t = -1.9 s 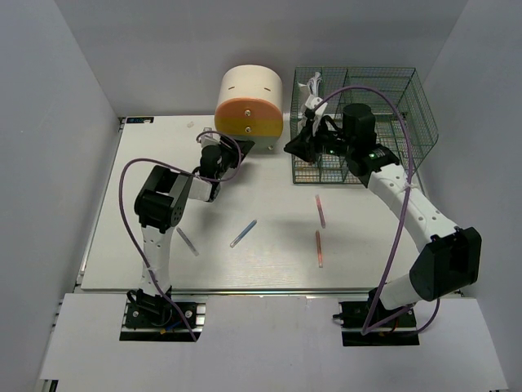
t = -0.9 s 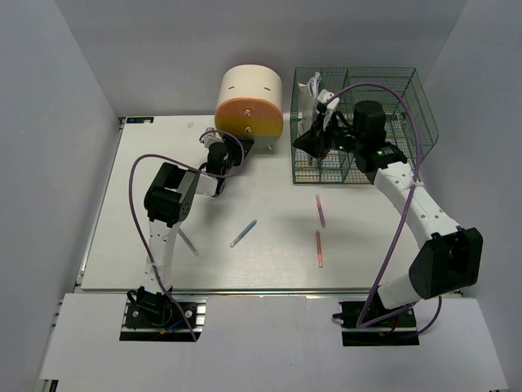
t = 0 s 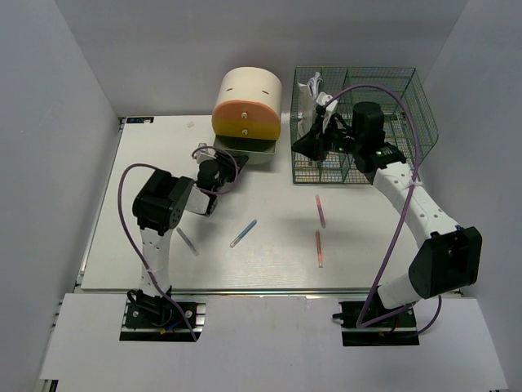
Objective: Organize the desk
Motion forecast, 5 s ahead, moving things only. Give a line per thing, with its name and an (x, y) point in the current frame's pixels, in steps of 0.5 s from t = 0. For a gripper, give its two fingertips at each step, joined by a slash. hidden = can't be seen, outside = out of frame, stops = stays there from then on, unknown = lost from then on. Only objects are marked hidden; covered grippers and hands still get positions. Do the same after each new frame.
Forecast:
pink pen: (321, 211) (321, 211) (321, 211) (321, 211) (320, 211) (296, 185) (272, 158) (250, 135) (252, 142) (254, 148) (254, 148)
robot's left gripper: (245, 161)/(247, 157) (242, 167)/(248, 157) (234, 168)/(239, 164) (201, 183)/(213, 176) (185, 207)/(199, 197) (179, 230)/(192, 217) (175, 245)/(189, 230) (175, 246)/(189, 231) (178, 245)/(192, 231) (183, 248)/(192, 240) (188, 242)/(191, 240)
robot's right gripper: (291, 147)/(293, 145) (292, 164)/(298, 156) (311, 201)/(313, 200) (319, 218)/(328, 213) (319, 216)/(325, 213) (314, 215)/(315, 214) (273, 151)/(273, 150) (254, 138)/(255, 136) (256, 139)/(257, 136) (264, 155)/(265, 154) (271, 171)/(272, 170)

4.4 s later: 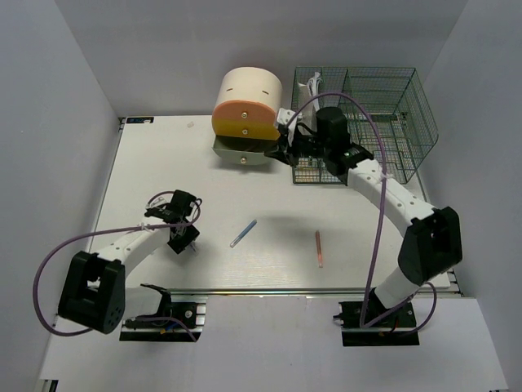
grey-purple pen: (188, 241) (188, 240) (197, 226) (227, 169) (240, 139) (240, 134) hidden hidden hidden hidden hidden
robot's left gripper: (183, 247)/(192, 239) (188, 242)/(191, 240) (197, 228)/(199, 227) (233, 159)/(235, 158) (241, 138)/(242, 136) (241, 139)/(241, 134) (241, 136)/(241, 134) (238, 159)/(241, 155) (208, 193)/(221, 186) (198, 203)/(212, 196) (196, 206)/(209, 198)
robot's right gripper: (264, 153)/(264, 153) (271, 171)/(271, 171) (276, 179)/(278, 170) (285, 179)/(287, 171) (294, 182)/(298, 173) (295, 185)/(300, 174) (300, 198)/(303, 192) (312, 227)/(317, 224) (315, 237)/(325, 232) (311, 241)/(321, 236) (314, 244)/(322, 241)

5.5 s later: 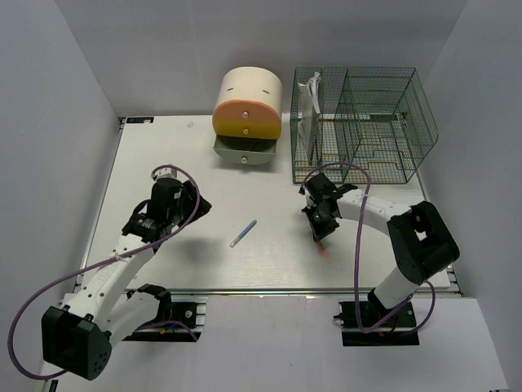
orange pen: (320, 243) (269, 170) (250, 140) (253, 144) (256, 148) (256, 149) hidden hidden hidden hidden hidden
blue pen: (243, 234) (243, 234) (243, 234) (243, 234) (243, 234) (243, 234) (246, 234) (250, 204) (255, 173) (254, 155) (256, 148)
robot's left gripper: (196, 212)/(209, 205) (204, 218)/(217, 212) (205, 218)/(218, 212) (208, 219)/(221, 213) (222, 222)/(234, 219) (239, 226)/(250, 227) (247, 226)/(251, 227) (250, 216)/(252, 216) (252, 164)/(253, 163) (247, 146)/(247, 144) (249, 139)/(249, 135)
robot's right gripper: (317, 238)/(317, 238) (264, 165)/(264, 165) (239, 137)/(239, 137) (241, 137)/(242, 132) (244, 137)/(244, 137) (269, 152)/(269, 152) (292, 155)/(292, 155) (302, 161)/(304, 156) (309, 167)/(309, 167) (311, 172)/(311, 172) (312, 176)/(312, 176)

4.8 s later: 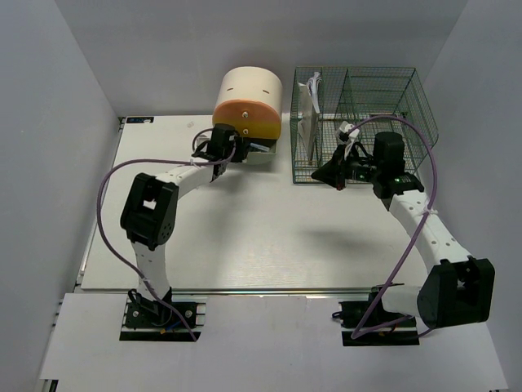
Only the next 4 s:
robot's left gripper: (248, 145)/(248, 143) (249, 140)/(248, 127) (246, 144)/(246, 144) (218, 164)/(224, 158) (189, 200)/(203, 190) (185, 210)/(199, 198) (185, 212)/(198, 201) (200, 203)/(202, 202) (201, 199)/(221, 193)
robot's right gripper: (312, 174)/(312, 174) (311, 178)/(312, 176) (302, 182)/(302, 182) (267, 175)/(267, 175) (256, 163)/(256, 163) (260, 149)/(260, 149) (264, 155)/(264, 155) (261, 170)/(262, 168) (294, 190)/(299, 184)

